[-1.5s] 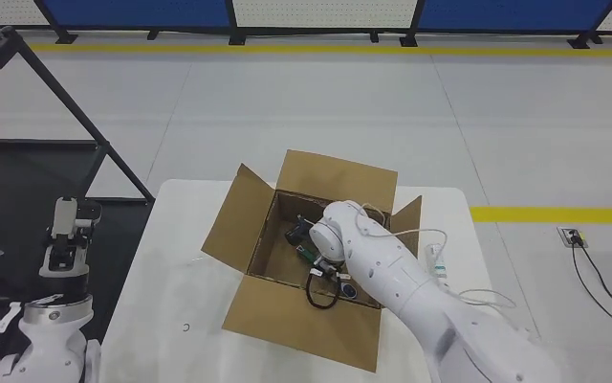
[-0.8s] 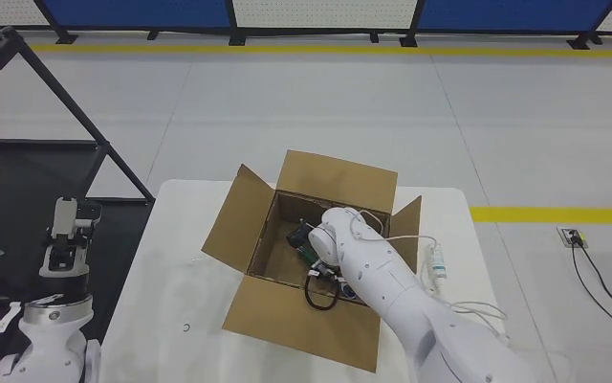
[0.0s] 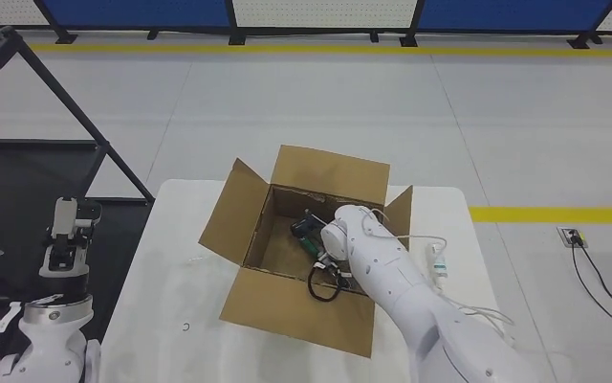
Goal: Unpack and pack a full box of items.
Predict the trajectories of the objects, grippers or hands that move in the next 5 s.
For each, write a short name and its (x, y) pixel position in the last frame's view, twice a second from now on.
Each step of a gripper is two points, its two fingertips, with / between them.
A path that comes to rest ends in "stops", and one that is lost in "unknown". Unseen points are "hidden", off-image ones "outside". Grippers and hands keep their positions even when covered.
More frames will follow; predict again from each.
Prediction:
green-handled ratchet wrench: (324, 263) (324, 257) (323, 250) (323, 246) (331, 244) (376, 244) (468, 285) (421, 272) (417, 274) (414, 276) (412, 278)
robot's right gripper: (321, 266)/(327, 262) (320, 257)/(325, 252) (316, 252)/(321, 247) (308, 241)/(313, 236) (323, 250)/(329, 243) (363, 245)/(371, 239) (452, 284)/(458, 281) (413, 273)/(419, 273) (410, 276)/(417, 277) (403, 278)/(418, 280) (409, 270)/(432, 272)

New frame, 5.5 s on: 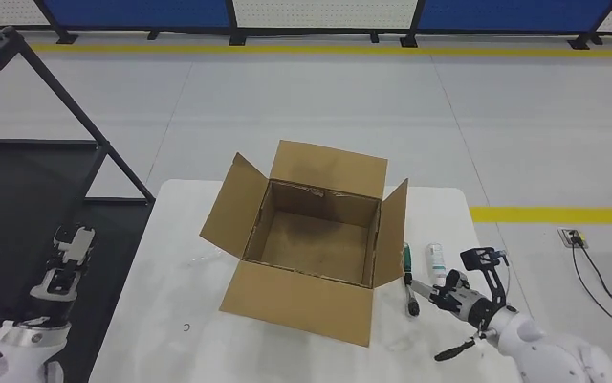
robot's left gripper: (80, 226)/(87, 231) (88, 223)/(91, 231) (92, 228)/(98, 233) (88, 227)/(95, 235) (74, 227)/(77, 236) outside (31, 211)/(8, 209) (40, 214)/(19, 213) (31, 219)/(7, 217) stops
robot's right gripper: (410, 284)/(451, 278) (417, 245)/(429, 259) (411, 243)/(411, 243) (386, 215)/(386, 216) (373, 212)/(373, 212) (414, 233)/(415, 233) (412, 265)/(435, 272) (397, 269)/(440, 274) (405, 274)/(418, 274) (401, 276)/(420, 276) (399, 279)/(419, 278)

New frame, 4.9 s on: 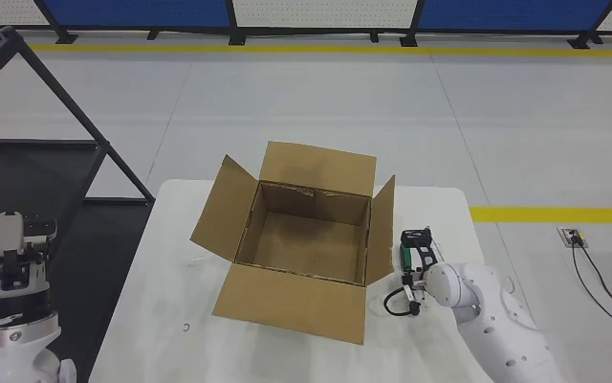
green-handled ratchet wrench: (409, 280) (408, 279) (433, 249) (450, 235) (424, 226) (344, 202) (318, 229) (316, 234) (312, 250) stops
robot's right gripper: (399, 278)/(421, 278) (405, 278)/(410, 278) (424, 250)/(426, 251) (448, 233)/(449, 233) (431, 219)/(433, 219) (319, 198)/(321, 196) (290, 216)/(291, 214) (318, 232)/(319, 230) (312, 243)/(313, 241) (309, 254)/(317, 241) (302, 246)/(313, 229)

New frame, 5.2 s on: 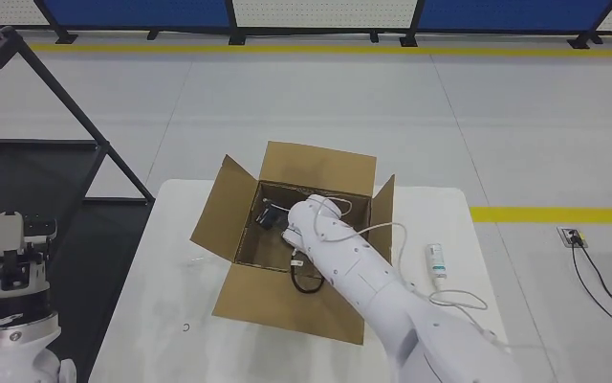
small white bottle: (437, 265) (437, 265) (437, 265) (437, 265) (437, 265) (437, 265) (439, 262) (433, 199) (384, 216) (334, 232) (323, 238)
robot's right gripper: (298, 244)/(310, 225) (278, 238)/(293, 215) (286, 264)/(320, 216) (398, 199)/(464, 188) (422, 242)/(477, 237) (421, 262)/(469, 259) (433, 258)/(444, 256) (424, 194)/(437, 190) (297, 222)/(307, 209) (307, 235)/(314, 226) (311, 237)/(326, 222)

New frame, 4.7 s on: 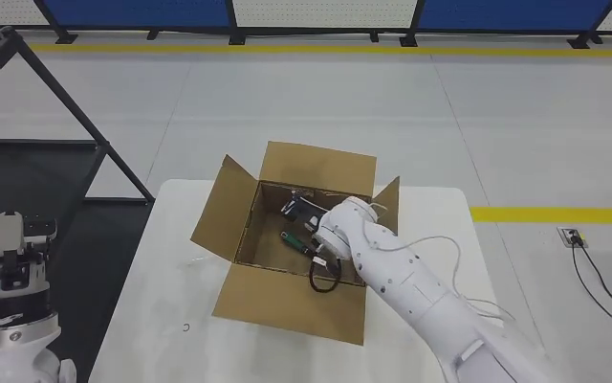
robot's left gripper: (32, 217)/(9, 216) (32, 217)/(9, 216) (32, 217)/(9, 216) (32, 217)/(9, 216) (69, 201)/(71, 198) (167, 200)/(192, 205) (201, 202)/(230, 216) (158, 202)/(186, 206) (204, 215)/(233, 228) (249, 228)/(283, 245) (259, 228)/(298, 242)
robot's right gripper: (316, 235)/(324, 225) (305, 232)/(320, 216) (292, 229)/(321, 195) (309, 234)/(365, 182) (356, 199)/(401, 184) (357, 223)/(385, 214) (325, 224)/(351, 210) (313, 229)/(337, 220) (319, 230)/(341, 222) (318, 228)/(338, 223) (317, 239)/(335, 232)

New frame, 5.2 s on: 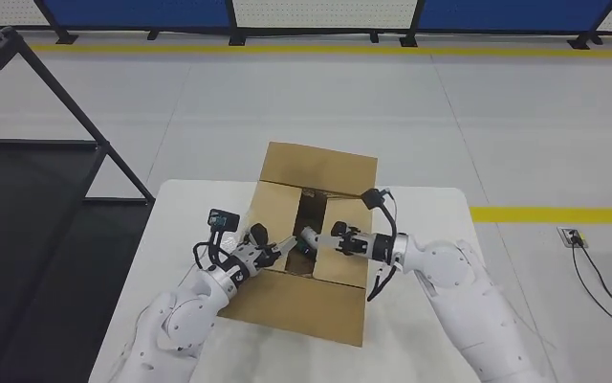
robot's left gripper: (258, 229)/(296, 240) (255, 229)/(294, 237) (244, 207)/(280, 217) (146, 208)/(146, 236) (122, 222)/(121, 259) (153, 251)/(166, 268) (188, 282)/(206, 312) (209, 296)/(227, 335) (217, 308)/(233, 353) (220, 289)/(227, 330) (234, 261)/(249, 290)
robot's right gripper: (317, 240)/(336, 232) (318, 242)/(336, 232) (319, 233)/(337, 221) (327, 225)/(343, 214) (345, 176)/(356, 188) (375, 141)/(390, 165) (366, 148)/(369, 175) (373, 153)/(363, 171) (347, 182)/(350, 190) (339, 196)/(344, 201) (335, 200)/(340, 203)

